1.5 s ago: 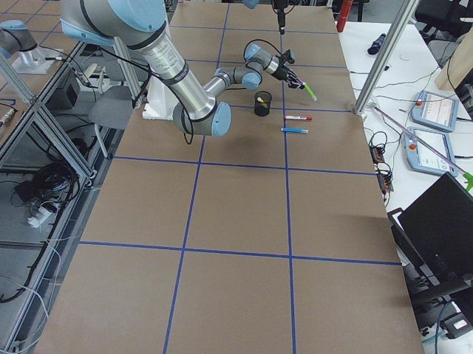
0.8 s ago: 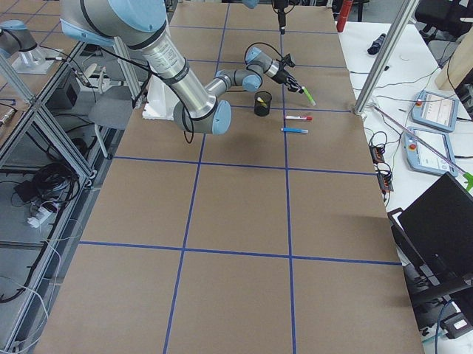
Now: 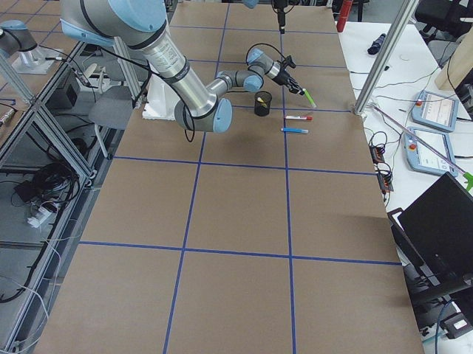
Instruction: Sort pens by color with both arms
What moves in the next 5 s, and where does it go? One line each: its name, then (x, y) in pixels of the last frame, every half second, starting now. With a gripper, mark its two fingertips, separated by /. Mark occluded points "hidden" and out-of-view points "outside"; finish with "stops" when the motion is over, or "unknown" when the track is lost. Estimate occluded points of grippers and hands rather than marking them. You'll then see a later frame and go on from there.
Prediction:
green marker: (308, 97) (304, 101) (300, 106) (298, 108) (298, 108) hidden hidden hidden hidden hidden hidden
robot's left gripper: (282, 30)/(283, 33) (282, 30)/(283, 33) (282, 30)/(283, 33) (281, 34)/(284, 36) (273, 50)/(279, 55) (262, 68)/(271, 77) (264, 83)/(275, 93) (263, 88)/(273, 99) (259, 91)/(268, 102) (257, 95)/(264, 103) (259, 98)/(261, 100)
robot's right gripper: (303, 93)/(304, 94) (302, 92)/(303, 95) (302, 81)/(304, 87) (298, 69)/(301, 81) (300, 93)/(302, 109) (302, 125)/(305, 143) (300, 143)/(304, 161) (300, 147)/(303, 165) stops

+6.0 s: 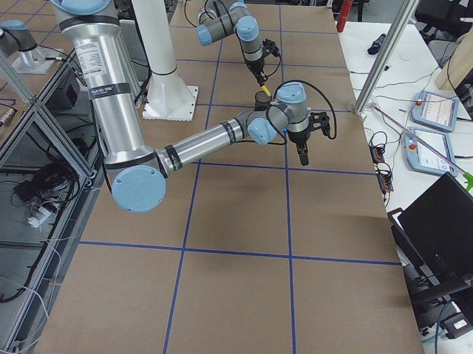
yellow marker: (266, 91) (282, 85) (297, 79) (305, 79) (307, 84) (305, 89) (302, 95) stops
robot's left gripper: (261, 83)/(263, 85) (275, 68)/(276, 70) (292, 69)/(293, 70) (303, 76)/(303, 77) (302, 80)/(303, 81) (300, 83)/(300, 84) (297, 84)/(298, 87) (295, 80)/(297, 87) (294, 59)/(295, 68) (289, 31)/(289, 41) (285, 11)/(283, 20)
robot's right gripper: (302, 146)/(305, 164) (302, 143)/(306, 161) (304, 140)/(308, 158) (305, 135)/(309, 153) (305, 135)/(309, 153) (305, 135)/(309, 153) (305, 136)/(309, 153) (305, 136)/(309, 153) (306, 137)/(310, 154) (306, 153)/(309, 170) (308, 171)/(312, 190)

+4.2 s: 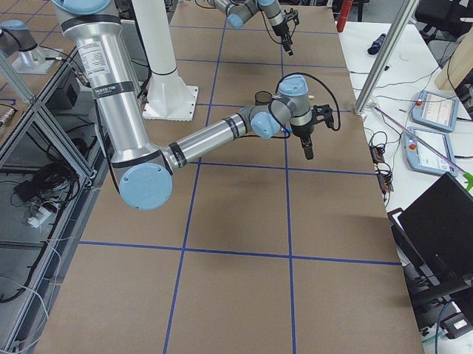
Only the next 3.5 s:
robot's left gripper: (292, 44)/(292, 54) (288, 21)/(287, 31) (284, 5)/(282, 13) outside/(276, 5) outside/(273, 4) outside/(271, 3) stops
robot's right gripper: (306, 141)/(310, 159) (306, 163)/(310, 181) (307, 176)/(311, 197) (298, 192)/(303, 214) (293, 198)/(297, 220) (292, 200)/(296, 222) (290, 201)/(292, 224) (289, 202)/(292, 225)

